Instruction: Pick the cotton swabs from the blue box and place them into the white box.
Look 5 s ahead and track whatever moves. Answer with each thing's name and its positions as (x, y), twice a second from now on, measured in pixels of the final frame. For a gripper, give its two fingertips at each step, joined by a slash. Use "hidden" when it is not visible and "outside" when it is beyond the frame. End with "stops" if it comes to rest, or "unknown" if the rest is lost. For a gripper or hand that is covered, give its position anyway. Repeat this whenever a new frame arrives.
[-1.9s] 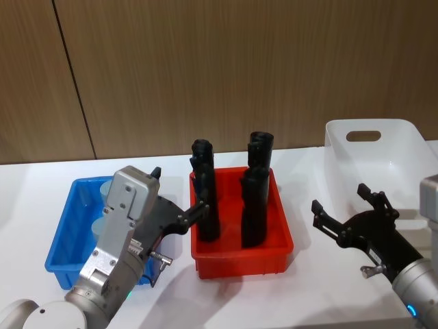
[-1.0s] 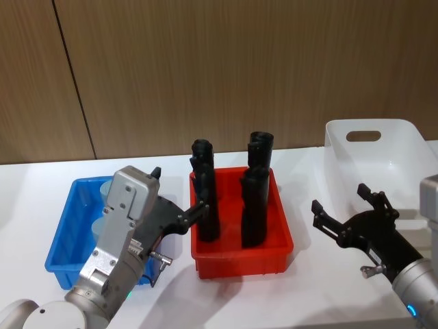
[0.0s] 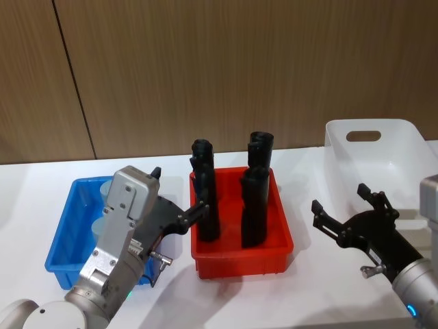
cotton swab jar with blue lid: (108, 239) hidden hidden (108, 239) (108, 239) (108, 239) (108, 239) (108, 239) (108, 238) (112, 230) (122, 206)
robot's left gripper: (157, 175)/(202, 195) (150, 179)/(195, 198) (120, 189)/(164, 202) (89, 203)/(133, 209) (76, 212)/(118, 215) (75, 218)/(115, 219) (83, 221)/(121, 225) (94, 223)/(130, 228) (97, 227)/(128, 232) (98, 221)/(123, 226) (104, 195)/(130, 202)

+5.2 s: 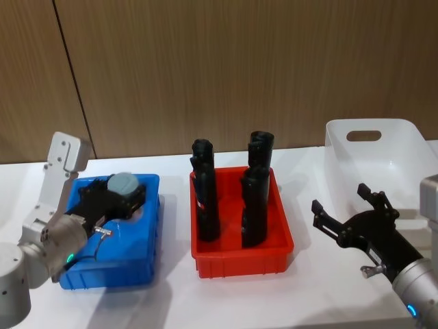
cotton swab jar with blue lid: (126, 197) (159, 181) (191, 177) (207, 167) (222, 159) (235, 155) (241, 153) stops
robot's left gripper: (113, 184)/(139, 193) (147, 165)/(172, 176) (181, 158)/(204, 172) (197, 149)/(220, 162) (213, 139)/(236, 152) (228, 135)/(251, 148) (233, 133)/(256, 146) stops
robot's right gripper: (315, 203)/(359, 186) (315, 203)/(359, 186) (315, 203)/(359, 186) (315, 203)/(359, 186) (315, 203)/(359, 186) (315, 203)/(359, 186) (315, 203)/(359, 187) (306, 200)/(349, 182) (292, 195)/(334, 176) (276, 189)/(317, 169) (257, 187)/(296, 167)

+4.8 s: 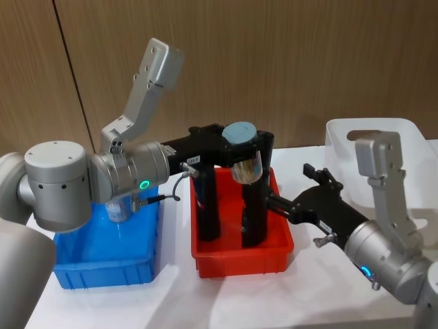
cotton swab jar with blue lid: (243, 153) (243, 153) (243, 153) (243, 153) (243, 153) (241, 153) (239, 153) (250, 158) (261, 162) (272, 167) (319, 163)
robot's right gripper: (265, 186)/(305, 167) (244, 188)/(283, 168) (232, 186)/(271, 165) (226, 182)/(264, 161) (223, 176)/(261, 156) (226, 170)/(250, 157) (223, 170)/(247, 156) (221, 169)/(245, 155) (230, 173)/(253, 160) (257, 181)/(280, 171) (303, 176)/(327, 169)

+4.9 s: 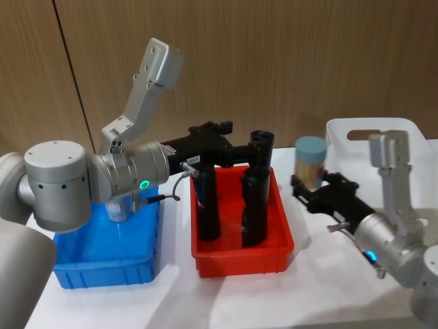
cotton swab jar with blue lid: (309, 165) (359, 152) (381, 157) (377, 175) (374, 193) (374, 197) stops
robot's left gripper: (230, 130)/(263, 149) (230, 130)/(263, 149) (230, 130)/(263, 149) (230, 130)/(263, 149) (230, 130)/(263, 149) (230, 130)/(263, 149) (230, 130)/(263, 149) (230, 130)/(263, 149) (230, 130)/(263, 149) (218, 138)/(253, 158) (195, 153)/(233, 174)
robot's right gripper: (292, 178)/(316, 170) (340, 163)/(365, 158) (364, 167)/(388, 161) (369, 185)/(392, 180) (366, 188)/(400, 181) (369, 172)/(405, 164) (377, 143)/(416, 135) (390, 127)/(433, 118) (395, 122)/outside (380, 136)/(424, 125) (346, 169)/(390, 156)

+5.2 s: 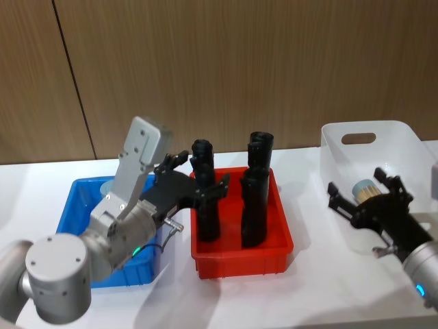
robot's left gripper: (186, 158)/(225, 180) (165, 170)/(208, 192) (158, 175)/(202, 195) stops
robot's right gripper: (332, 184)/(376, 169) (315, 203)/(359, 187) (315, 202)/(359, 186) (315, 203)/(359, 186) (315, 203)/(358, 187) (304, 208)/(344, 190) (284, 208)/(320, 189) (267, 202)/(300, 183) (255, 199)/(286, 181) (247, 199)/(276, 181) (246, 196)/(275, 179)

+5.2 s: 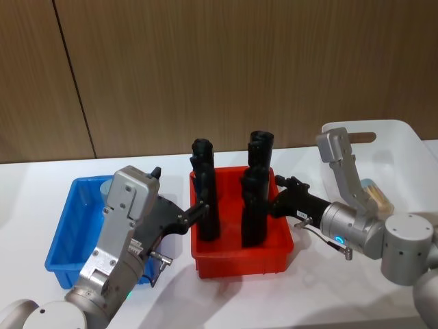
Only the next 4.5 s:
black garbage bag roll: (255, 208) (255, 206) (255, 203) (257, 191) (260, 165) (279, 129) (322, 108) (378, 114) (399, 149) (410, 183)
robot's right gripper: (246, 195)/(275, 178) (246, 192)/(275, 175) (248, 186)/(266, 176) (250, 176)/(263, 169) (258, 145)/(270, 138) (278, 109)/(291, 103) (321, 90)/(336, 84) (375, 92)/(390, 87) (407, 123)/(422, 119) (407, 143)/(435, 138)

